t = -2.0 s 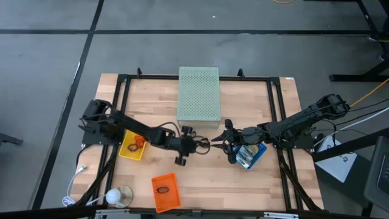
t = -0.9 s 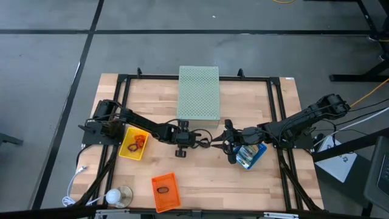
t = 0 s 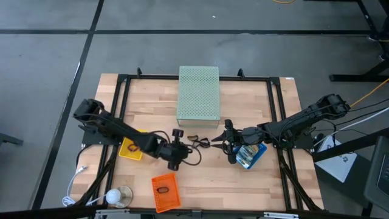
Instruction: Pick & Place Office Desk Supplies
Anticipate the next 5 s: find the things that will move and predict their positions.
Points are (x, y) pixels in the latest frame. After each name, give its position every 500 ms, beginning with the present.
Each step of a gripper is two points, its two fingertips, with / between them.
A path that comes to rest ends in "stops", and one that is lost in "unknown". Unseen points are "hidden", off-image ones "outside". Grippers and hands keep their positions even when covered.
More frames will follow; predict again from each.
black oval elastic band: (193, 138) (193, 138) (194, 139) (194, 139) (191, 142) hidden hidden hidden hidden (164, 200) (164, 200)
robot's left gripper: (188, 148)/(188, 148) (192, 142)/(191, 147) (193, 137)/(192, 143) (193, 138)/(192, 143) (189, 144)/(189, 144) (179, 161)/(179, 161) (163, 196)/(163, 196) (167, 196)/(166, 198) (180, 188)/(177, 193) (194, 156)/(193, 162) (198, 152)/(196, 156)
robot's right gripper: (211, 145)/(211, 141) (211, 145)/(211, 141) (211, 145)/(211, 141) (211, 145)/(211, 141) (211, 145)/(211, 141) (212, 145)/(211, 141) (212, 145)/(211, 141) (212, 145)/(211, 141) (212, 145)/(211, 141) (214, 144)/(214, 140) (223, 145)/(222, 141)

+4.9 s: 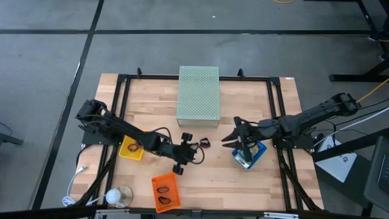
black teardrop-shaped elastic band: (195, 147) (195, 147) (195, 147) (195, 147) (195, 147) hidden hidden hidden hidden (173, 189) (173, 193)
robot's left gripper: (197, 152)/(196, 157) (199, 154)/(198, 159) (203, 154)/(202, 158) (202, 152)/(201, 156) (200, 145)/(199, 149) (198, 146)/(198, 150) (196, 146)/(196, 150) (198, 152)/(198, 152) (177, 187)/(177, 187) (165, 195)/(165, 195) (169, 189)/(165, 194)
robot's right gripper: (222, 145)/(221, 141) (237, 142)/(236, 138) (248, 139)/(247, 135) (247, 147)/(245, 143) (247, 147)/(246, 143) (247, 147)/(246, 143) (247, 146)/(245, 142) stops

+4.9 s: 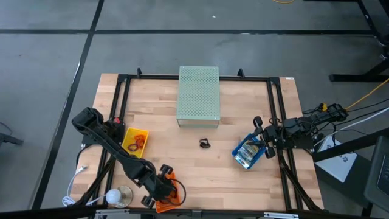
robot's left gripper: (168, 189)/(166, 194) (189, 172)/(187, 179) (202, 148)/(201, 152) (202, 143)/(200, 147) (204, 146)/(202, 149) (199, 142)/(198, 144) (202, 137)/(201, 139) stops

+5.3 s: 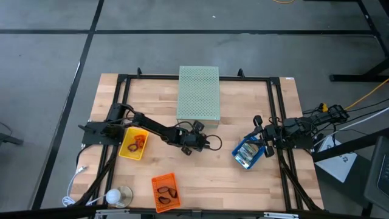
wide black elastic band: hidden (199, 136) hidden hidden hidden hidden hidden (166, 184) stops
flattened black elastic band: (205, 145) (205, 145) (205, 145) (205, 145) (205, 145) (205, 145) (205, 145) (205, 145) (205, 145) (205, 145) (198, 161)
robot's left gripper: (201, 135)/(201, 135) (197, 133)/(197, 133) (174, 176)/(174, 176) (163, 186)/(163, 186) (166, 184)/(164, 186) (177, 182)/(173, 188) (202, 159)/(200, 166) (210, 144)/(208, 150) (209, 142)/(207, 147) (206, 146)/(205, 147) (199, 159)/(199, 160)

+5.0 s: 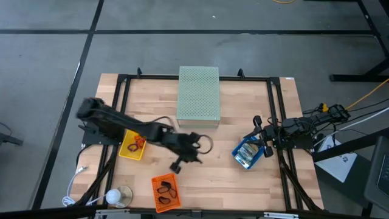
flattened black elastic band: (198, 161) (182, 177) (169, 190) (172, 193) (174, 198) stops
robot's left gripper: (199, 159)/(199, 160) (170, 177)/(169, 177) (166, 190)/(166, 190) (170, 186)/(169, 189) (172, 187)/(168, 194) (174, 174)/(170, 182) (172, 162)/(168, 170) (157, 143)/(154, 150) (149, 138)/(146, 146) (151, 142)/(147, 149) (150, 142)/(147, 150)

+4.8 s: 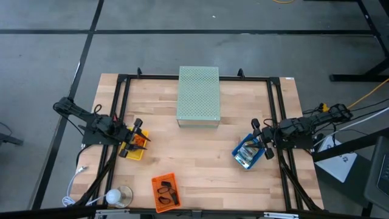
robot's right gripper: (245, 147)/(243, 143) (243, 148)/(241, 144) (244, 144)/(243, 140) (252, 147)/(250, 143) stops

